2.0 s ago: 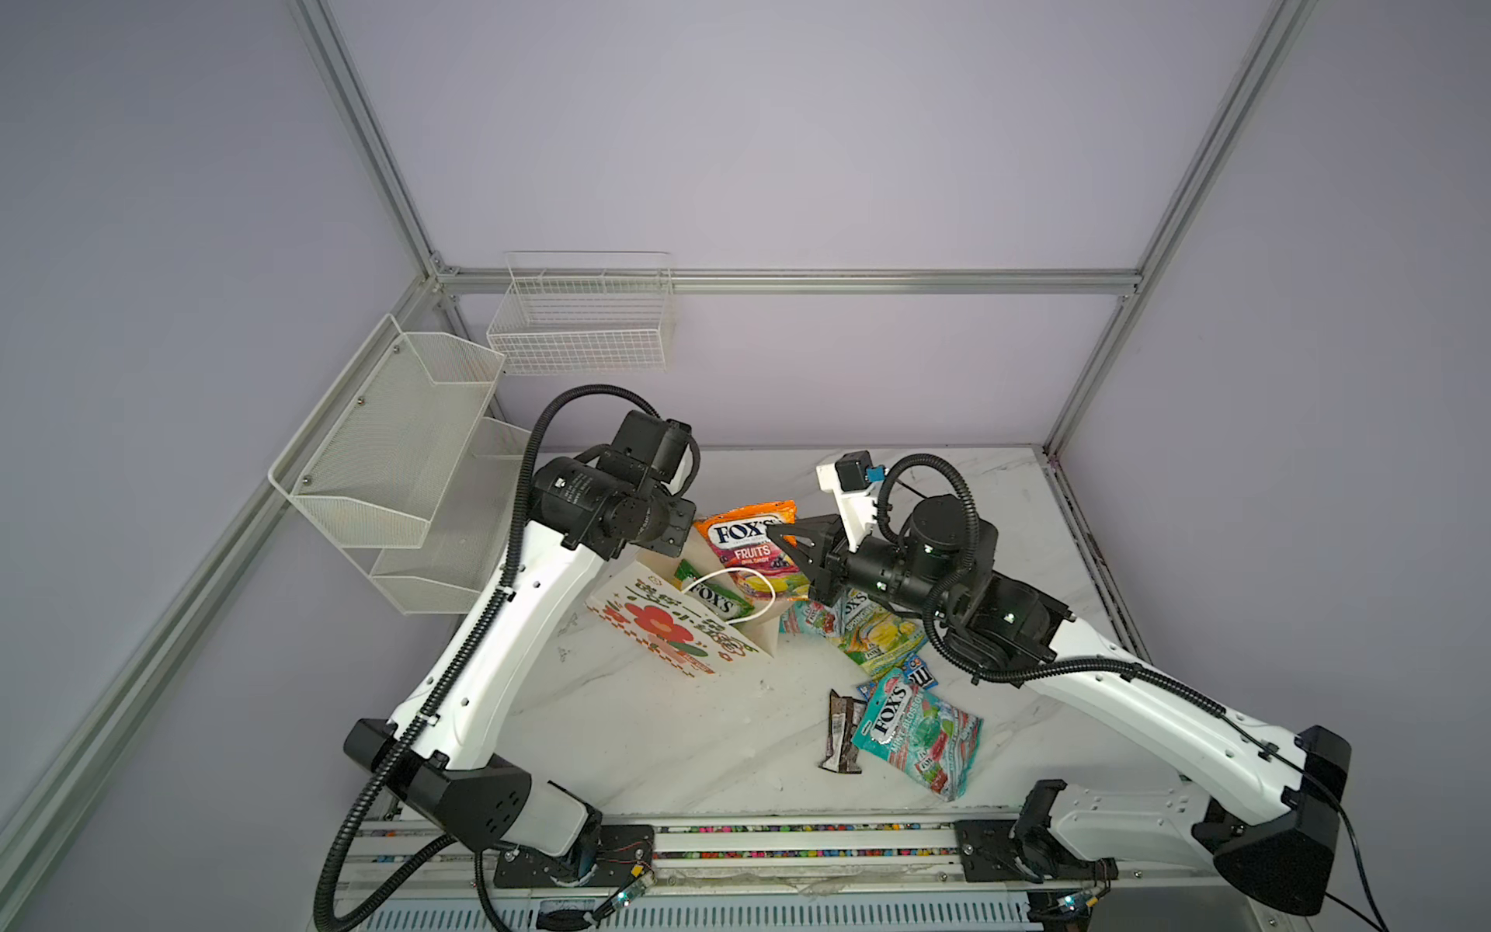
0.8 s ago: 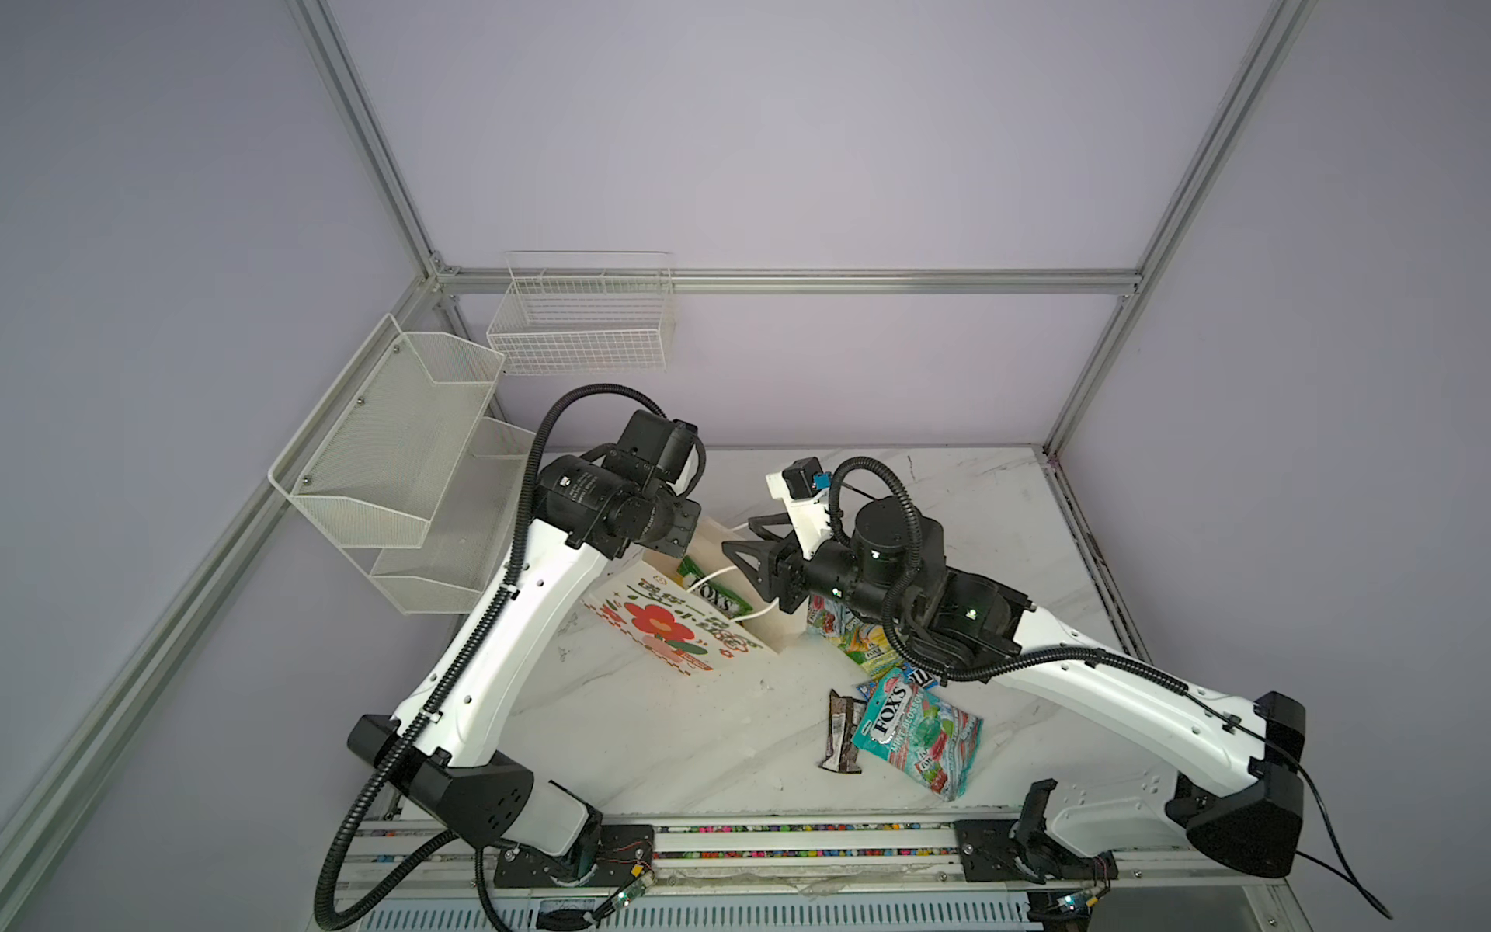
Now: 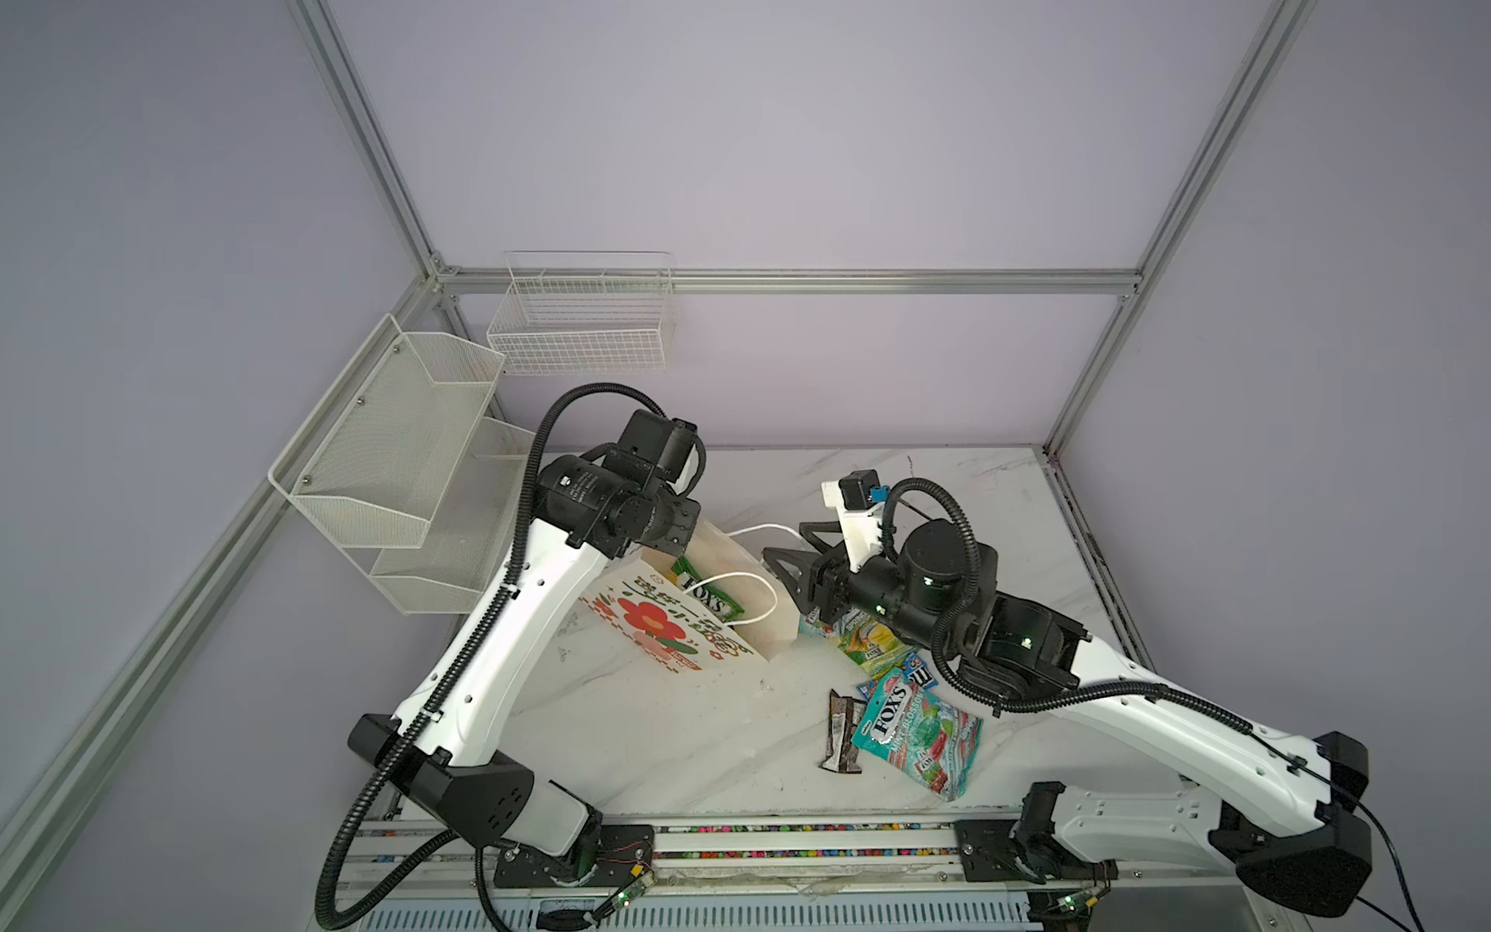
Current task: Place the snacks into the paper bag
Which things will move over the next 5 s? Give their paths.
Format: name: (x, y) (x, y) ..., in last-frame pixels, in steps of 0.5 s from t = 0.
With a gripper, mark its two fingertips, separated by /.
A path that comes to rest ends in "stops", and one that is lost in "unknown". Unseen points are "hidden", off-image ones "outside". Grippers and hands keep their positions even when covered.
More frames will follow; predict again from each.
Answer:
blue M&M's packet: (899, 683) (899, 683) (899, 683) (899, 683) (899, 683) (899, 683) (897, 683) hidden (860, 678) stops
robot's right gripper: (764, 554)/(798, 530) (794, 582)/(836, 562) (806, 614)/(860, 604) (873, 622)/(919, 643) (904, 663)/(954, 701) (916, 678)/(968, 717) (897, 689)/(949, 724) (878, 678)/(924, 712) (841, 665)/(885, 695) (846, 635)/(890, 665) (895, 700)/(943, 742)

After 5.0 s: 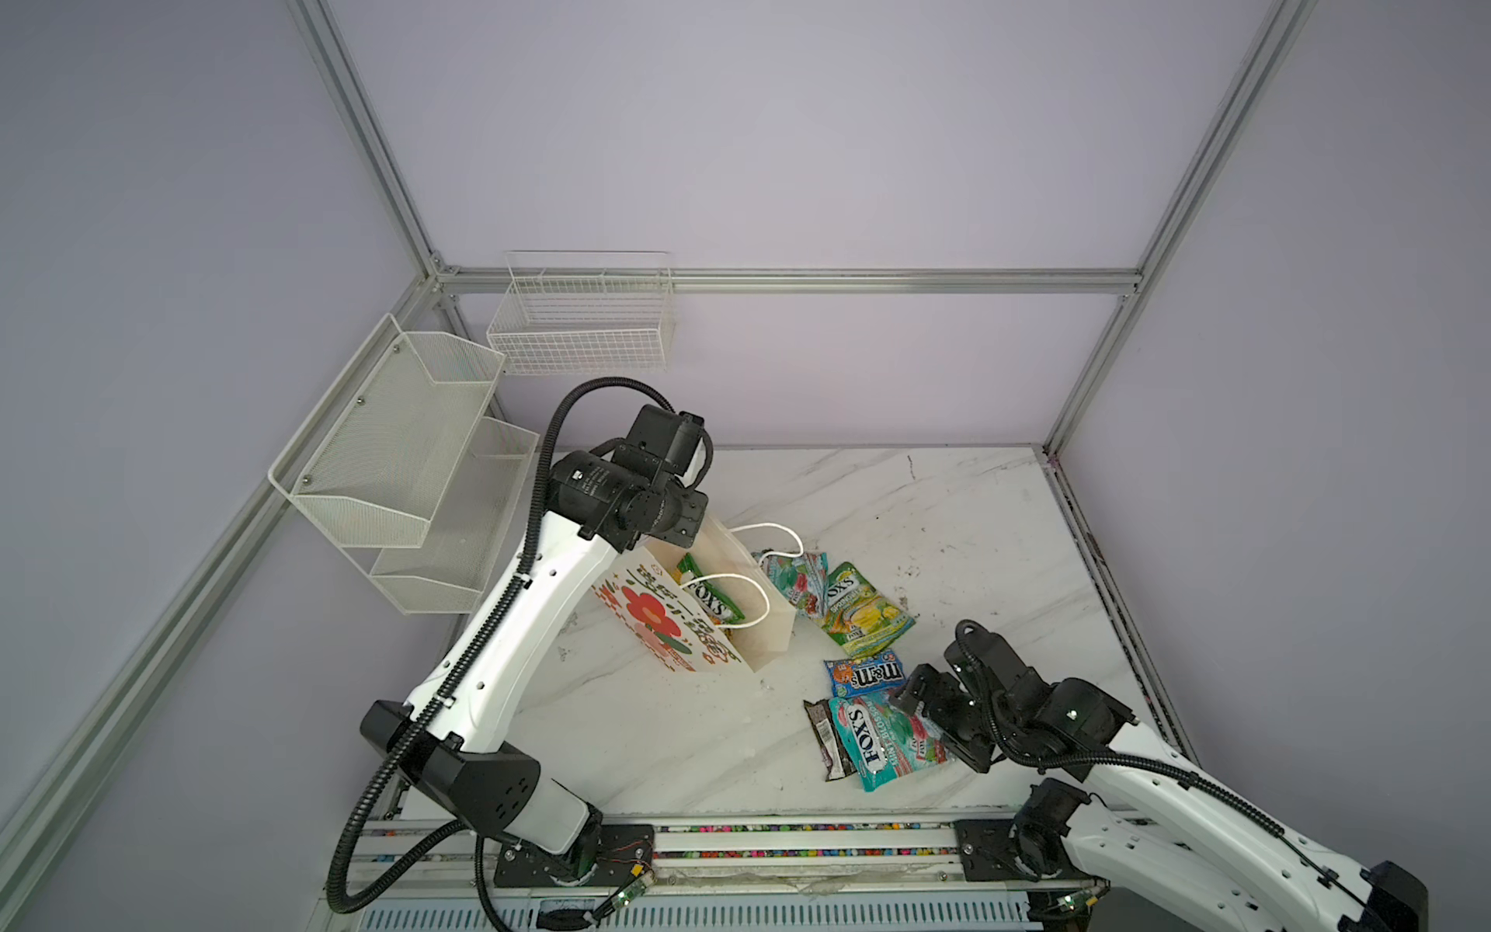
teal Fox's candy pouch: (895, 732) (895, 732) (887, 719) (896, 695) (910, 668) (911, 666) (911, 666) (911, 666) (899, 638) (892, 620) (886, 601)
blue M&M's packet: (864, 673) (864, 673) (862, 670) (868, 654) (875, 633) stops
robot's right gripper: (893, 698)/(941, 739) (879, 739)/(932, 779) (842, 733)/(891, 772) (857, 690)/(898, 734) (891, 667)/(933, 711) (901, 668)/(943, 709) (913, 673)/(928, 688) (919, 674)/(929, 683) (911, 638)/(922, 645) (904, 620)/(914, 625) (891, 610)/(900, 613)

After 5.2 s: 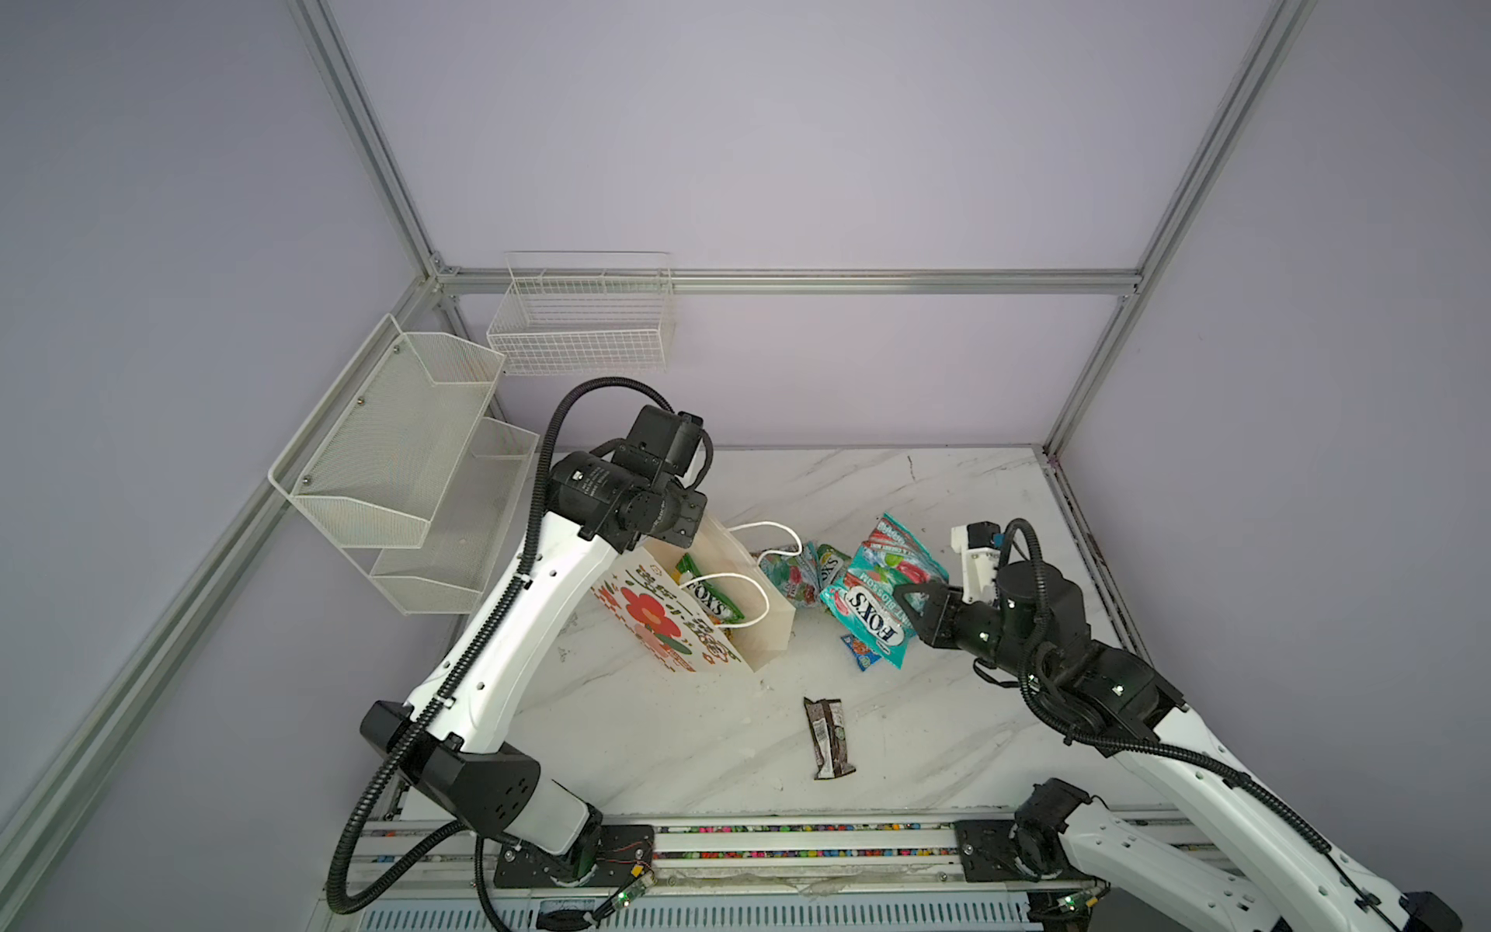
teal Fox's candy pouch: (883, 592) (902, 536) (862, 532) (821, 538) (793, 548) (782, 555) (777, 553) (753, 565) (747, 572) stops
robot's right gripper: (896, 590)/(906, 592) (912, 538)/(924, 537) (875, 534)/(889, 530) (840, 541)/(854, 535) (806, 556)/(821, 548) (792, 564)/(807, 556) (792, 559)/(806, 551) (762, 575)/(774, 565) (757, 578)/(769, 568) (763, 582)/(775, 572) (765, 588)/(776, 578)

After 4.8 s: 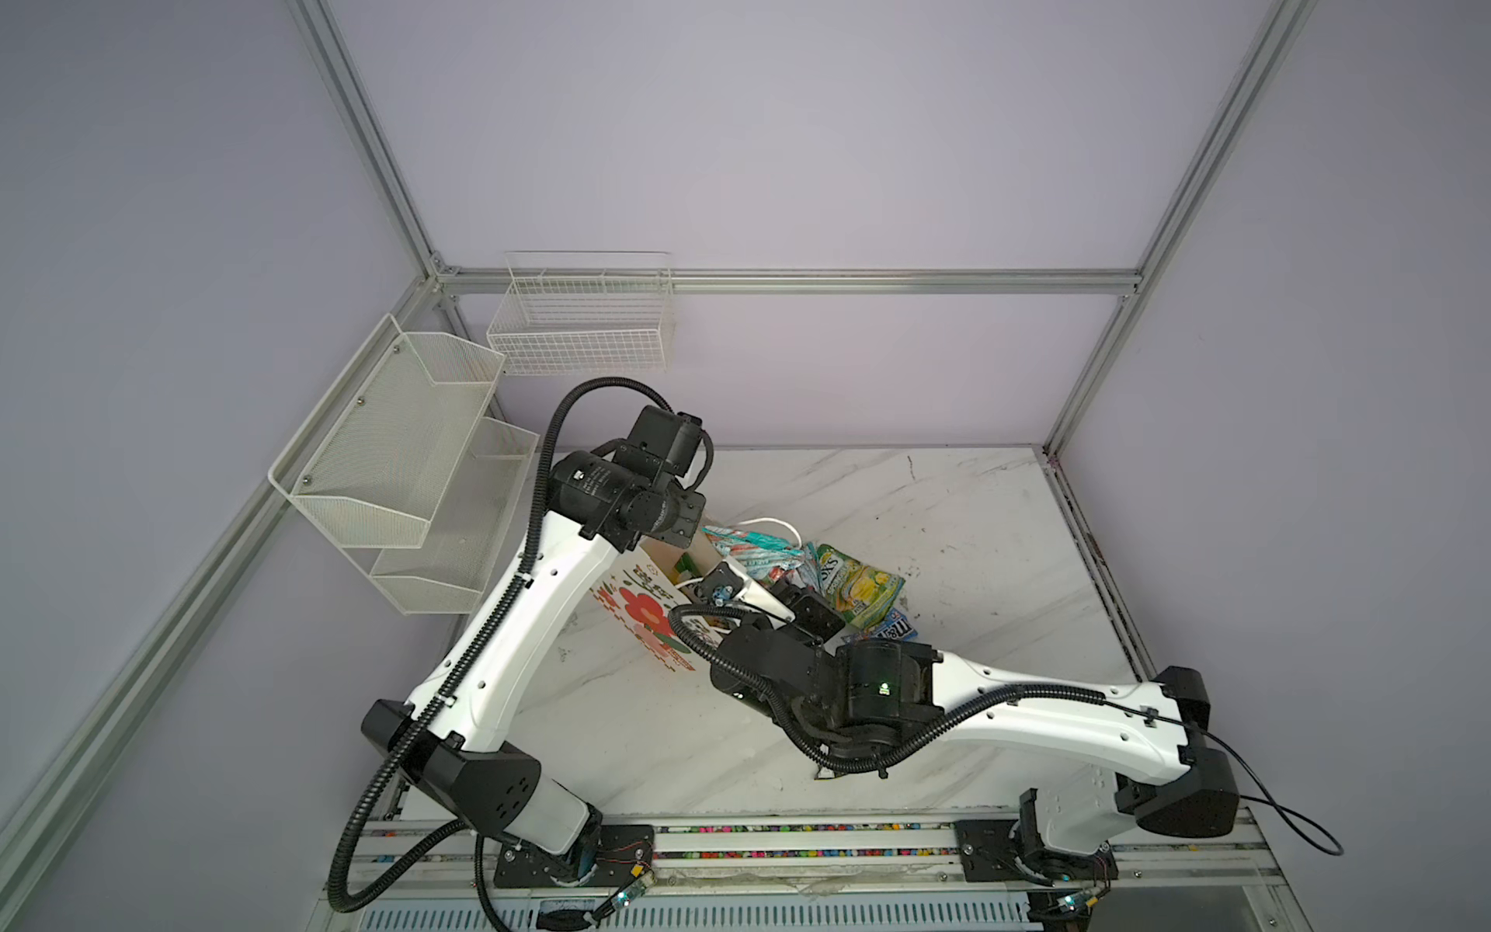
white floral paper bag: (694, 599) (694, 599) (693, 596) (692, 594) (692, 594) (692, 594) (692, 592) (699, 581) (715, 571) (708, 569) (697, 571)
green Fox's candy pouch: (706, 594) (706, 594) (703, 591) (701, 589) (701, 589) (701, 589) (701, 589) (708, 581) stops
robot's right gripper: (766, 587)/(777, 576) (760, 593)/(770, 583) (747, 601)/(772, 577) (761, 578)/(813, 543) (807, 550)/(857, 533) (782, 605)/(819, 592) (777, 611)/(797, 606) (768, 595)/(771, 594) (775, 573)/(777, 573) (768, 553)/(782, 550) (758, 554)/(759, 554)

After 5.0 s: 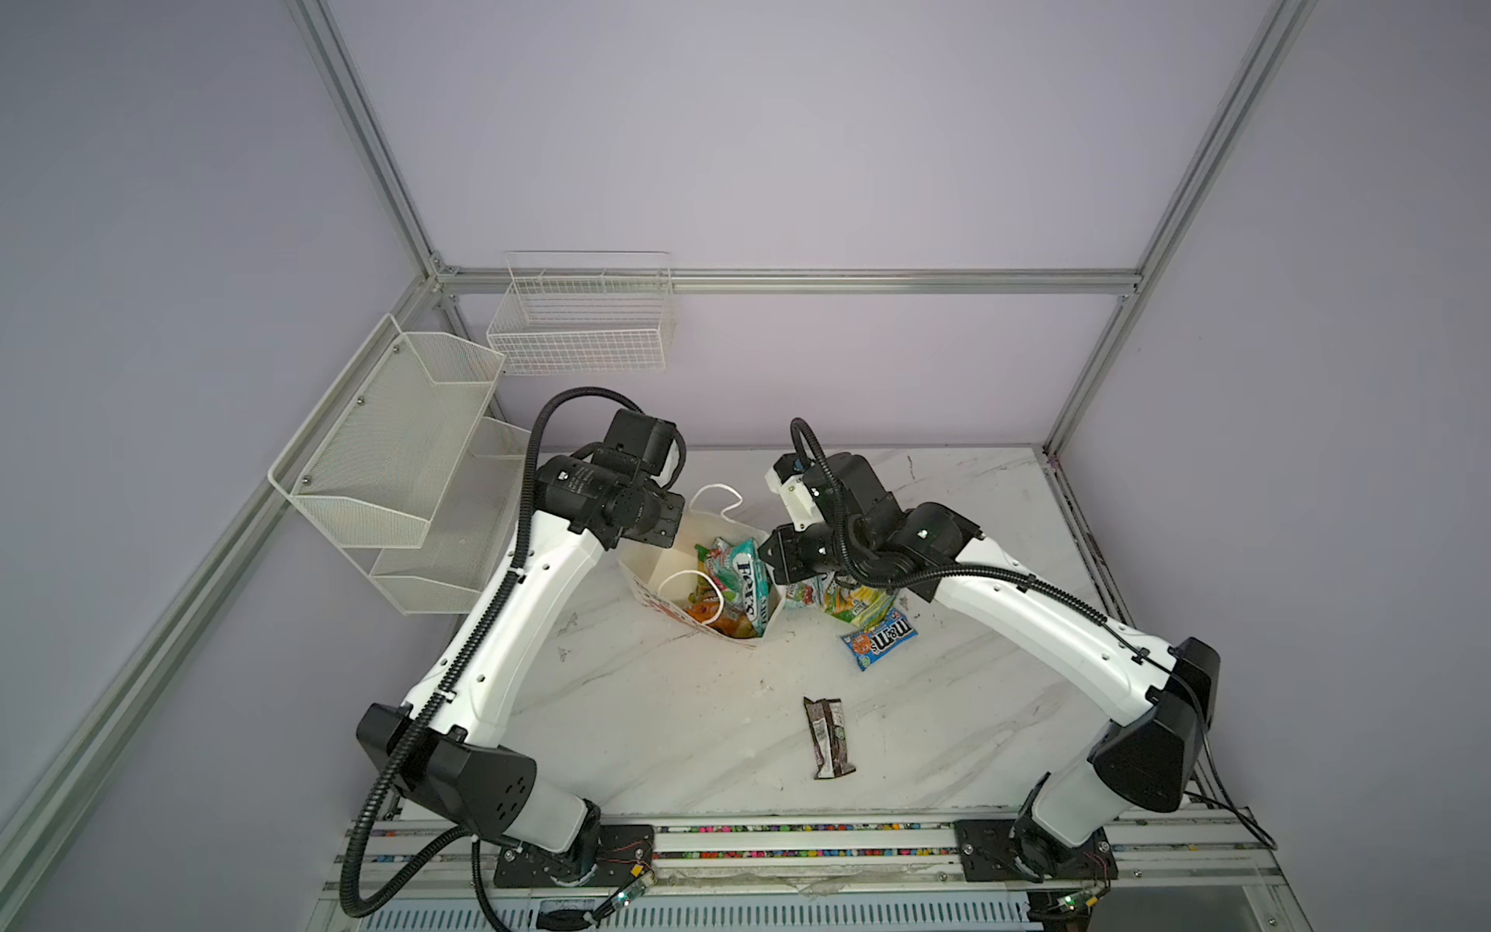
white floral paper bag: (697, 571) (700, 578) (703, 586) (704, 591) (692, 589) (677, 589) stops
teal Fox's candy pouch: (736, 580) (735, 579) (733, 577) (730, 576) (720, 580) (704, 588) (704, 597) stops
green Fox's candy pouch: (715, 573) hidden hidden hidden hidden (682, 583) stops
robot's right gripper: (758, 554)/(759, 554) (740, 559)/(743, 558) (734, 538)/(771, 528) (774, 521)/(832, 506) (816, 551)/(877, 538) (827, 624)/(882, 612) (824, 676)/(867, 666) (813, 707)/(849, 698) (811, 716)/(848, 707) (808, 733)/(840, 723) (813, 724)/(824, 720)

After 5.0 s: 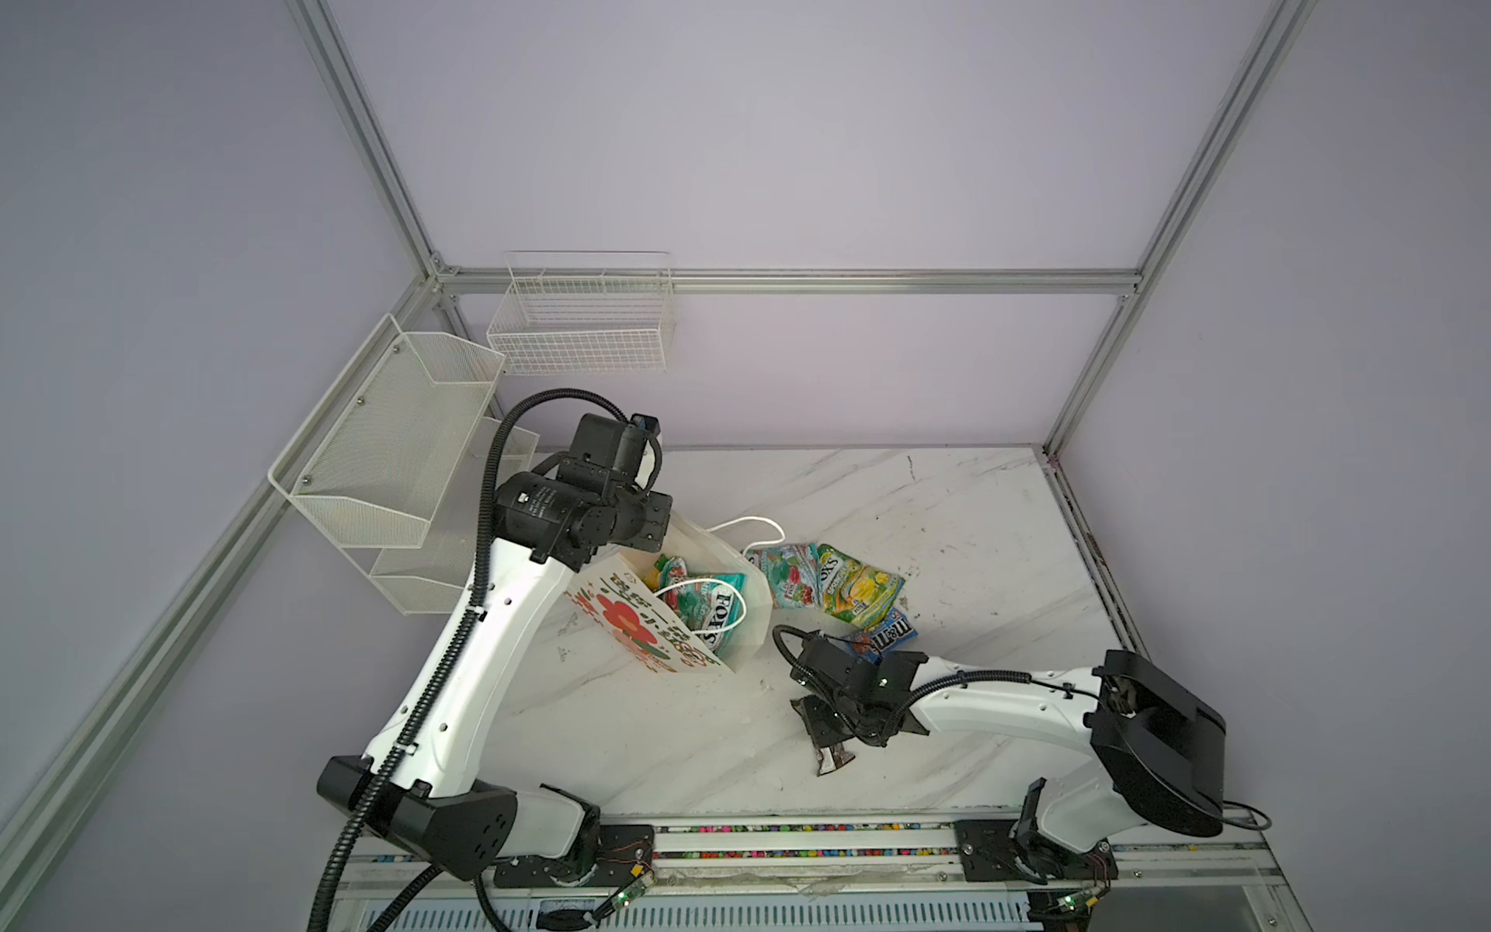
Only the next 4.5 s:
brown chocolate bar: (822, 736) (820, 699) (814, 675) (808, 651) (793, 629) (782, 616) (765, 602) (743, 580) (707, 601) hidden
robot's right gripper: (813, 724)/(824, 720) (814, 688)/(822, 685) (810, 648)/(818, 645) (816, 639)/(822, 637) (787, 621)/(792, 619) (781, 600)/(786, 597) (760, 594)/(765, 589) (750, 573)/(755, 567) (663, 579)/(700, 543) (697, 567)/(753, 519)

